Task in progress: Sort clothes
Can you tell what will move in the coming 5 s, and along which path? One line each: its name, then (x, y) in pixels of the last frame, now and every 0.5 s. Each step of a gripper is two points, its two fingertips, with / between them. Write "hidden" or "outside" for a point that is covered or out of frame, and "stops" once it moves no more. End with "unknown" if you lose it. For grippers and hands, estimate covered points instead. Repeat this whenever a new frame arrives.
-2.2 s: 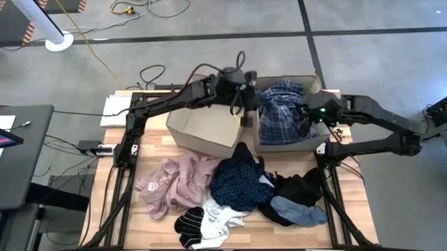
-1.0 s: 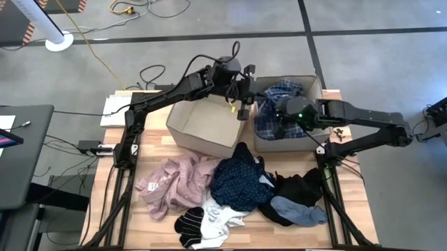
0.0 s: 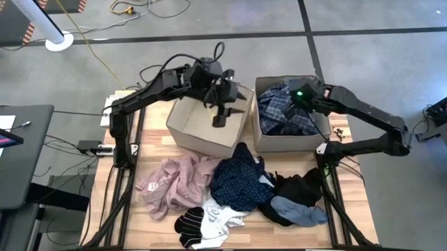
robot's left gripper: (246, 101)/(244, 113) (232, 126)/(227, 138) (227, 132)/(223, 143) (227, 134)/(223, 144) (225, 129)/(222, 139) (216, 142)/(212, 151) (197, 147)/(193, 156) (184, 170)/(180, 182) (187, 174)/(183, 191) (190, 178)/(187, 188) (190, 180)/(189, 181)
robot's right gripper: (291, 96)/(291, 96) (284, 110)/(284, 110) (279, 127)/(279, 127) (277, 131)/(278, 129) (271, 117)/(276, 110) (278, 114)/(281, 103) (275, 125)/(276, 113) (264, 138)/(265, 125) (259, 147)/(258, 135) stops

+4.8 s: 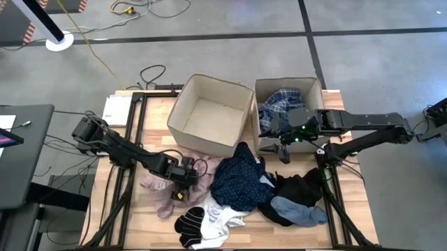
pink shirt: (179, 182) (190, 172) (196, 165) (202, 158) (205, 159) (217, 146) (230, 129) (251, 116) (264, 109) (265, 110) (266, 112)
robot's left gripper: (190, 183)/(189, 185) (191, 166)/(191, 168) (192, 155)/(191, 158) (200, 147)/(200, 150) (214, 152)/(214, 155) (226, 142)/(226, 145) (228, 115)/(228, 119) (256, 102)/(256, 106) (280, 87)/(280, 90) (282, 89)/(281, 92) (267, 97)/(267, 105)
robot's right gripper: (259, 151)/(258, 138) (259, 157)/(257, 143) (240, 166)/(238, 151) (215, 171)/(213, 156) (204, 167)/(202, 151) (206, 152)/(206, 151) (228, 127)/(228, 127) (253, 103)/(253, 103) (273, 94)/(273, 94) (287, 98)/(287, 98) (289, 114)/(292, 112)

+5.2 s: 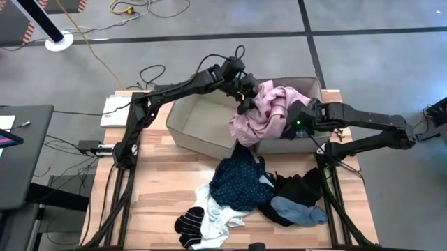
pink shirt: (267, 112) (266, 113) (265, 113) (264, 112) (265, 112) (268, 110) (271, 106) (274, 106) (279, 109) (280, 110) (281, 112)
robot's left gripper: (261, 100)/(261, 108) (246, 92)/(247, 101) (231, 102)/(230, 112) (232, 109)/(230, 118) (237, 112)/(236, 122) (237, 118)/(235, 127) (233, 124)/(231, 134) (227, 124)/(225, 134) (227, 133)/(224, 143) (226, 141)/(222, 151) (226, 139)/(222, 150)
robot's right gripper: (290, 119)/(293, 115) (285, 128)/(292, 119) (280, 135)/(286, 125) (278, 132)/(284, 122) (259, 143)/(262, 130) (246, 136)/(249, 124) (254, 113)/(255, 112) (283, 102)/(283, 102) (288, 108)/(288, 108) (284, 123)/(284, 123) (283, 120)/(285, 118)

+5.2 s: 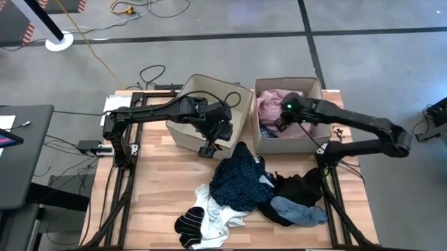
robot's left gripper: (226, 139)/(222, 150) (228, 139)/(224, 150) (228, 139)/(224, 150) (228, 139)/(224, 150) (228, 139)/(224, 150) (229, 139)/(225, 150) (229, 139)/(225, 150) (229, 139)/(225, 150) (237, 145)/(230, 156) (231, 135)/(224, 148) (207, 109)/(205, 124)
robot's right gripper: (281, 116)/(285, 112) (263, 112)/(270, 104) (259, 107)/(266, 100) (260, 105)/(261, 104) (276, 108)/(276, 107) (278, 122)/(278, 122) (277, 116)/(280, 113) (279, 110)/(287, 104) (276, 119)/(280, 110) (276, 153)/(275, 141) (273, 181)/(269, 168)

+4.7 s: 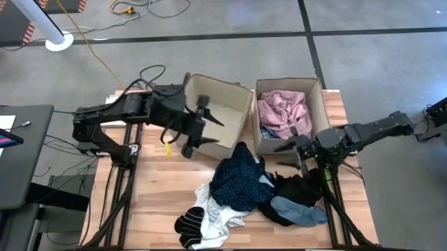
robot's left gripper: (224, 125)/(219, 140) (199, 106)/(199, 120) (190, 113)/(190, 126) (191, 134)/(189, 146) (192, 147)/(188, 159) (191, 157)/(186, 168) (197, 163)/(191, 174) stops
robot's right gripper: (276, 164)/(273, 151) (270, 186)/(266, 173) (260, 193)/(256, 180) (251, 196)/(248, 183) (247, 194)/(244, 181) (244, 188)/(242, 175) (241, 192)/(239, 176) (241, 192)/(240, 177) (240, 186)/(239, 183) (234, 188)/(234, 186) (235, 186)/(235, 184)

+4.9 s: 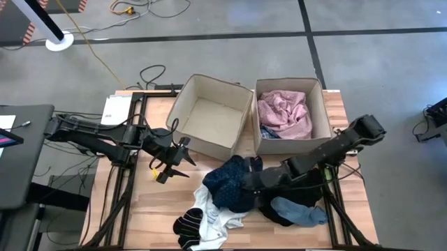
navy polka-dot shirt: (233, 183) (235, 181) (239, 175) (242, 169) (244, 161) (242, 160) (244, 159) (248, 158) (261, 149) (272, 118) (273, 114)
robot's left gripper: (196, 166)/(190, 177) (197, 166)/(191, 177) (206, 175)/(199, 186) (224, 177)/(217, 188) (236, 180)/(228, 194) (251, 172)/(246, 188) (257, 179)/(255, 185) (263, 172)/(262, 172) (273, 138)/(273, 138) (272, 101)/(272, 101) (264, 101)/(264, 101)
robot's right gripper: (235, 187)/(234, 185) (241, 181)/(241, 179) (247, 172)/(247, 170) (251, 163)/(251, 161) (251, 154)/(251, 152) (249, 155)/(249, 153) (250, 165)/(250, 163) (253, 175)/(252, 173) (258, 157)/(258, 155) (266, 112)/(267, 110) (281, 97)/(283, 96)

